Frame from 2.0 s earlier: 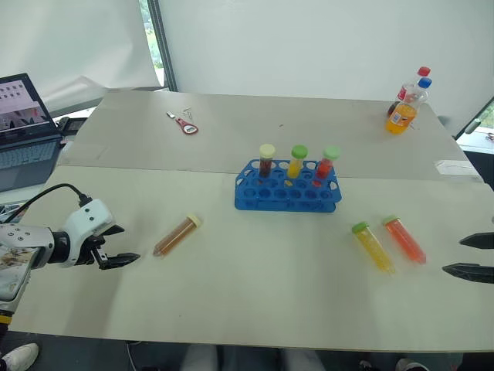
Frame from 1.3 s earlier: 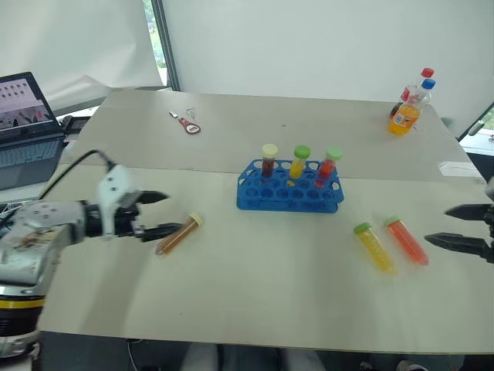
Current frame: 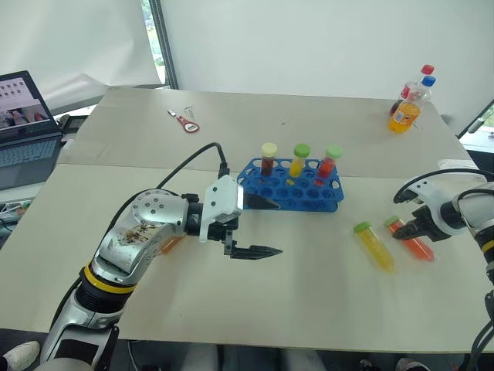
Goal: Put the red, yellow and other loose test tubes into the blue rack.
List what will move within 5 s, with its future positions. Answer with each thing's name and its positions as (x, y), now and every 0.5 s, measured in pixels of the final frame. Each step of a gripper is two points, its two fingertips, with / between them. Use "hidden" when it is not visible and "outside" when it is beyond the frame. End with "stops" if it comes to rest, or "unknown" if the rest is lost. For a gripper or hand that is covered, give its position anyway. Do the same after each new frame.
red test tube with green cap: (409, 239) (395, 185) (343, 170) (330, 172) (330, 172) (329, 172) (331, 177) (332, 182) (332, 185) stops
yellow test tube with green cap: (374, 247) (374, 247) (374, 247) (374, 247) (374, 247) hidden hidden hidden (373, 245) (368, 239) (364, 232)
left gripper: (283, 251)/(280, 206) (267, 222)/(259, 182) (264, 226)/(256, 185) (266, 221)/(256, 183) (266, 219)/(254, 182) (271, 210)/(257, 173) (268, 217)/(257, 180) (264, 226)/(256, 188) (259, 240)/(255, 198) (261, 243)/(257, 201) (262, 247)/(259, 204)
right gripper: (392, 236)/(397, 203) (378, 181)/(397, 169) (331, 162)/(351, 158) (320, 160)/(341, 158) (320, 161)/(340, 158) (320, 163)/(339, 161) (336, 180)/(358, 176) (352, 200)/(378, 193) (361, 225)/(386, 208) (357, 230)/(377, 215) (352, 236)/(367, 222)

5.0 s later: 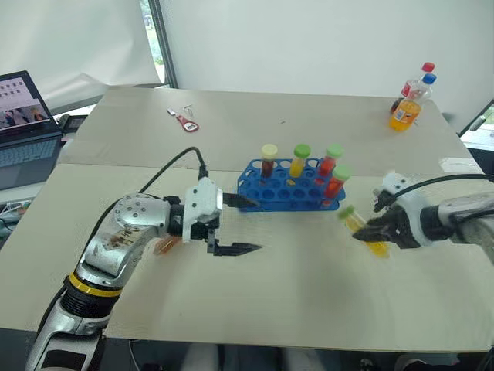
yellow test tube with green cap: (364, 232) (309, 185) (303, 176) (299, 169) (301, 173) (299, 184) (302, 184) (305, 184) (306, 184) (308, 184) (311, 185)
brown test tube with cream cap: (178, 235) (178, 235) (178, 235) (178, 235) (174, 235) (174, 235) (175, 234) (177, 232) (178, 232) (208, 211) (260, 179)
left gripper: (262, 247)/(259, 204) (245, 217)/(235, 180) (249, 217)/(238, 179) (252, 216)/(241, 179) (255, 214)/(244, 176) (241, 208)/(228, 173) (211, 219)/(197, 193) (196, 232)/(180, 214) (192, 236)/(178, 220) (221, 212)/(210, 201) (273, 176)/(261, 165)
right gripper: (352, 236)/(367, 222) (299, 189)/(317, 182) (294, 175)/(313, 172) (289, 165)/(308, 163) (292, 169)/(310, 172) (287, 186)/(322, 179) (285, 219)/(309, 195) (278, 243)/(290, 206) (284, 260)/(293, 219) (296, 256)/(310, 218) (312, 243)/(335, 212)

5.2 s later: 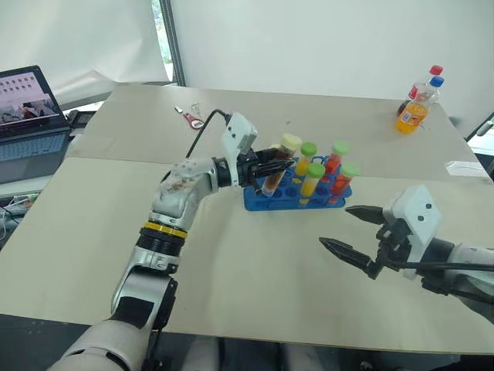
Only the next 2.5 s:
brown test tube with cream cap: (280, 165) (284, 170) (286, 171) (285, 175) (280, 185) (276, 185)
left gripper: (294, 162)/(281, 151) (298, 165)/(285, 156) (299, 167)/(285, 158) (298, 174)/(282, 162) (280, 192)/(259, 168) (208, 205)/(193, 175)
right gripper: (319, 238)/(345, 209) (315, 244)/(344, 217) (321, 240)/(351, 215) (326, 233)/(359, 210) (334, 220)/(368, 199) (363, 211)/(390, 181)

